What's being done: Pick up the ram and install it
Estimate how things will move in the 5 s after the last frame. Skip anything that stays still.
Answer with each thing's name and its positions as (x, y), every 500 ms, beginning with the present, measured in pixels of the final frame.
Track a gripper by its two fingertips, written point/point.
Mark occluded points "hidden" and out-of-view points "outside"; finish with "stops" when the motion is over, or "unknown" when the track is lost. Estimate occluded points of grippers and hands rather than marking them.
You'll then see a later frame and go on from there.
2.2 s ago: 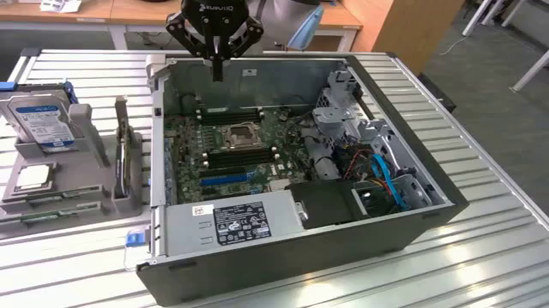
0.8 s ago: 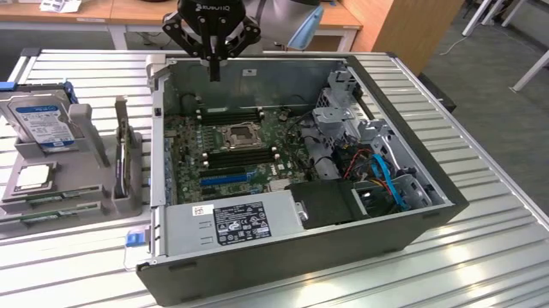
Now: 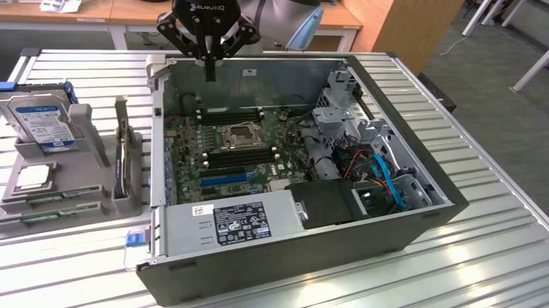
black two-finger gripper: (208, 81)/(213, 81) (205, 81)/(209, 81) (201, 81)/(206, 81) (197, 81)/(202, 81) (193, 81)/(197, 81) (188, 81)/(193, 81) (184, 81)/(189, 81) (179, 82)/(184, 82) (175, 82)/(180, 82) (170, 82)/(175, 82) (167, 82)/(172, 82)

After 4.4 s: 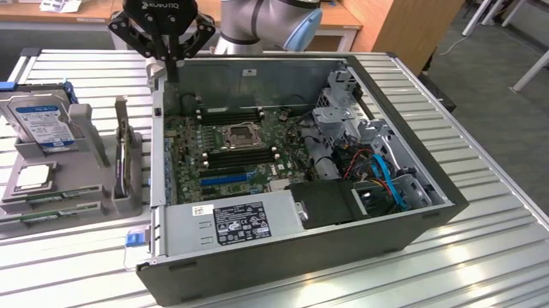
black two-finger gripper: (171, 82)/(176, 82) (167, 82)/(173, 82) (164, 82)/(169, 82) (161, 82)/(166, 82) (158, 82)/(163, 82) (154, 82)/(159, 82) (151, 83)/(156, 83) (147, 83)/(152, 83) (143, 83)/(148, 83) (138, 84)/(143, 84) (133, 84)/(139, 84)

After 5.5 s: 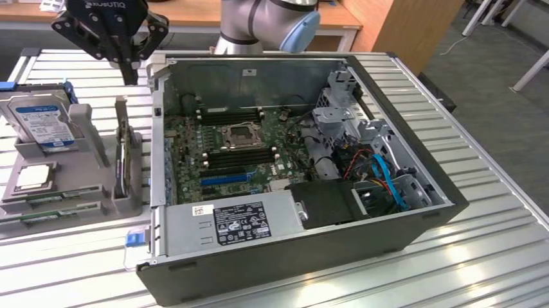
black two-finger gripper: (129, 85)/(134, 85) (122, 85)/(128, 85) (116, 85)/(121, 85) (110, 86)/(115, 86) (103, 86)/(109, 86) (96, 86)/(101, 86) (87, 87)/(93, 87) (78, 87)/(84, 87) (69, 88)/(75, 88) (60, 88)/(66, 88) (51, 89)/(57, 89)

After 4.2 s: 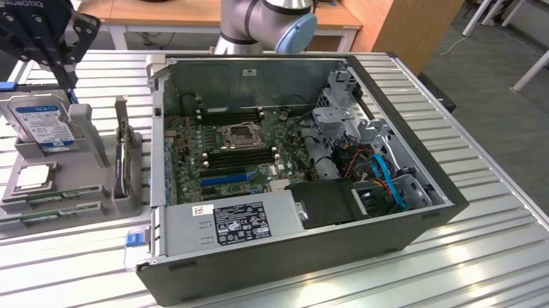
black two-finger gripper: (65, 88)/(71, 88) (57, 89)/(63, 89) (48, 89)/(54, 89) (39, 90)/(45, 90) (30, 90)/(36, 90) (21, 91)/(27, 91) (13, 92)/(19, 92) (6, 92)/(12, 92) (1, 92)/(6, 92) outside outside

